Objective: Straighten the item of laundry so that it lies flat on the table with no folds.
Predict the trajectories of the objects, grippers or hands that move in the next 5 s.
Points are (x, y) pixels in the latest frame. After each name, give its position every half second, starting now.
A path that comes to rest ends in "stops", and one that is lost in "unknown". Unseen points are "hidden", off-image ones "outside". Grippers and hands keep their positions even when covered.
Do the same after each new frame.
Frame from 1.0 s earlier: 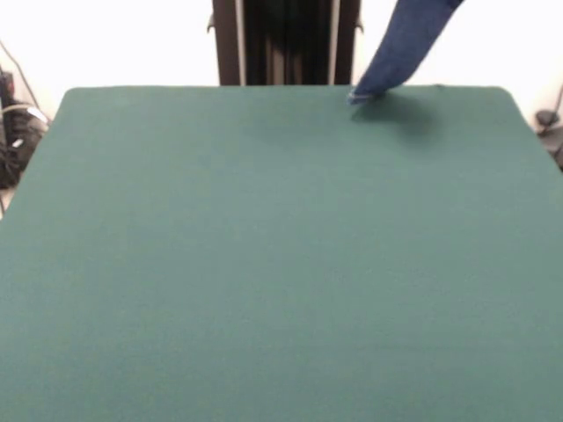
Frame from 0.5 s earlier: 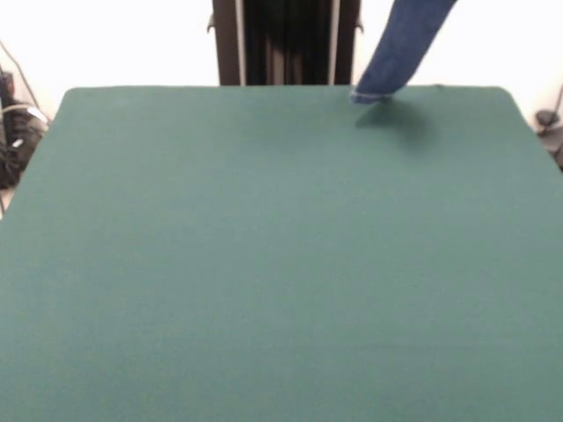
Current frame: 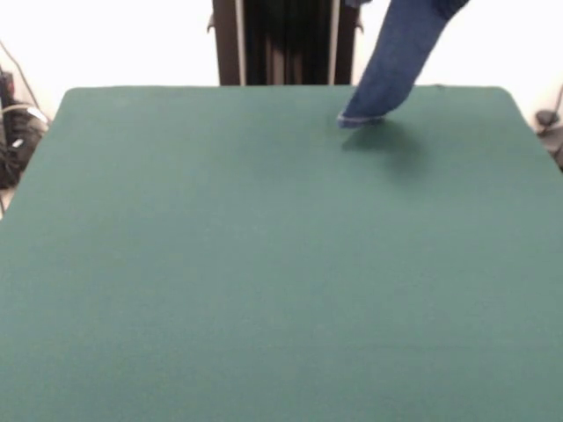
blue denim jeans: (401, 46) (444, 68) (462, 103) (479, 145) (485, 177) (488, 213) (488, 223) (492, 219) (494, 228) (493, 233) (493, 236)

